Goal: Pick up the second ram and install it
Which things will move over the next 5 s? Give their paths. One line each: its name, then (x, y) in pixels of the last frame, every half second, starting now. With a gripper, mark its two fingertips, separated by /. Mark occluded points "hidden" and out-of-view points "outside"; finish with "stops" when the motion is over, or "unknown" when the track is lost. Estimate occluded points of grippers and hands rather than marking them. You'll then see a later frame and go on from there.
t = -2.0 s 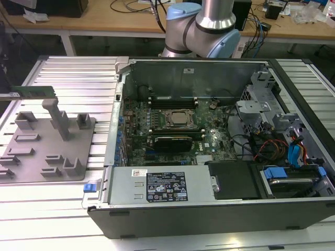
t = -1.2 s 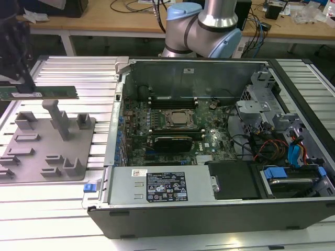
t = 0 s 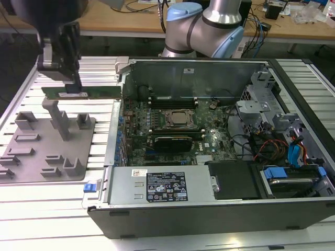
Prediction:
green RAM stick: (82, 93) (99, 93) (115, 93) (127, 93) (138, 93) (150, 92) (161, 92) (169, 92) (173, 93) (173, 94) (172, 96)
gripper: (74, 100)/(74, 100) (97, 100)/(97, 100) (108, 100)/(108, 100) (120, 99)/(120, 99) (130, 99)/(130, 99) (144, 99)/(144, 99) (155, 99)/(155, 99) (163, 96)/(163, 96) (166, 98)/(166, 98) (166, 99)/(166, 99) (166, 101)/(166, 101)

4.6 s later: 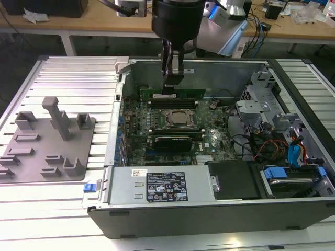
green RAM stick: (173, 95) (172, 97) (172, 98) (172, 98) (174, 102) (175, 104) stops
gripper: (166, 99)/(166, 99) (166, 101)/(166, 101) (166, 103)/(166, 103) (165, 103)/(165, 103) (166, 107)/(166, 107) (170, 110)/(170, 110) stops

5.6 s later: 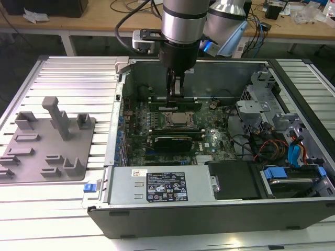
green RAM stick: (175, 107) (175, 111) (176, 115) (177, 118) (177, 120) (177, 122) (177, 124) (177, 126) stops
gripper: (169, 111)/(169, 111) (168, 115)/(168, 115) (168, 119)/(168, 119) (169, 121)/(169, 121) (171, 124)/(171, 124) (171, 128)/(171, 128) (171, 129)/(171, 129) (171, 130)/(171, 130) stops

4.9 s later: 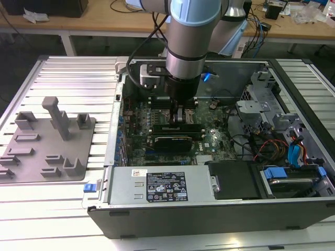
gripper: (171, 132)/(171, 132) (172, 132)/(172, 132) (172, 133)/(172, 133) (172, 133)/(172, 133) (171, 134)/(171, 134) (171, 134)/(171, 134) (171, 134)/(171, 134) (171, 131)/(172, 133) (172, 125)/(172, 127) (173, 125)/(174, 127) (179, 125)/(179, 127)

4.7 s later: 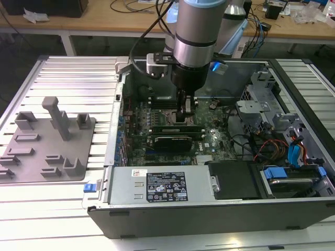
gripper: (177, 125)/(177, 127) (179, 125)/(179, 127) (179, 126)/(179, 126) (180, 126)/(180, 126) (180, 126)/(180, 126) (180, 126)/(180, 126) (187, 125)/(187, 125) (198, 125)/(198, 125) (198, 127)/(198, 127) stops

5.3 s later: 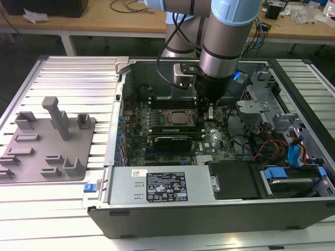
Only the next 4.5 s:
gripper: (197, 130)/(197, 130) (197, 131)/(197, 131) (197, 132)/(197, 132) (198, 129)/(198, 129) (196, 128)/(196, 128) (188, 128)/(188, 128) (181, 128)/(181, 128) (174, 128)/(174, 128) (170, 129)/(170, 129) (169, 130)/(169, 130)

